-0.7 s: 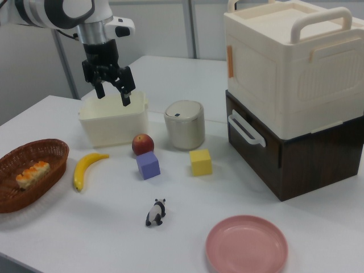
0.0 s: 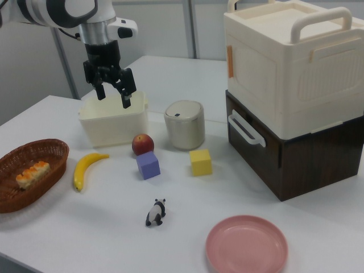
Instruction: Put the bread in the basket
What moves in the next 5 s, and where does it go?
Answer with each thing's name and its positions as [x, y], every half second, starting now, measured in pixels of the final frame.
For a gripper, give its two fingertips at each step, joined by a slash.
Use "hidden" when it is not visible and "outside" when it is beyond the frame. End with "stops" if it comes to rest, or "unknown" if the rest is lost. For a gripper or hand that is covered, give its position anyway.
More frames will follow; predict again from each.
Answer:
black robot gripper: [101, 98]/[127, 107] [103, 103]/[128, 111] [101, 111]/[126, 119] [93, 125]/[118, 132] [88, 138]/[110, 145] [90, 150]/[104, 154] [91, 159]/[96, 161] [78, 155]/[83, 157] [47, 153]/[52, 154] [23, 153]/[30, 154] [23, 158]/[39, 158]

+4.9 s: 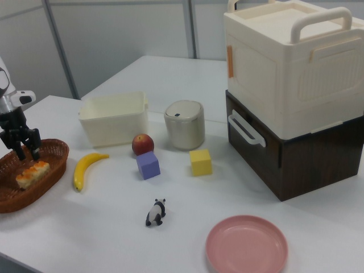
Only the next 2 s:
black robot gripper: [22, 159]/[36, 159] [28, 154]/[47, 154] [39, 145]/[60, 146] [64, 123]/[86, 128] [84, 105]/[107, 113]

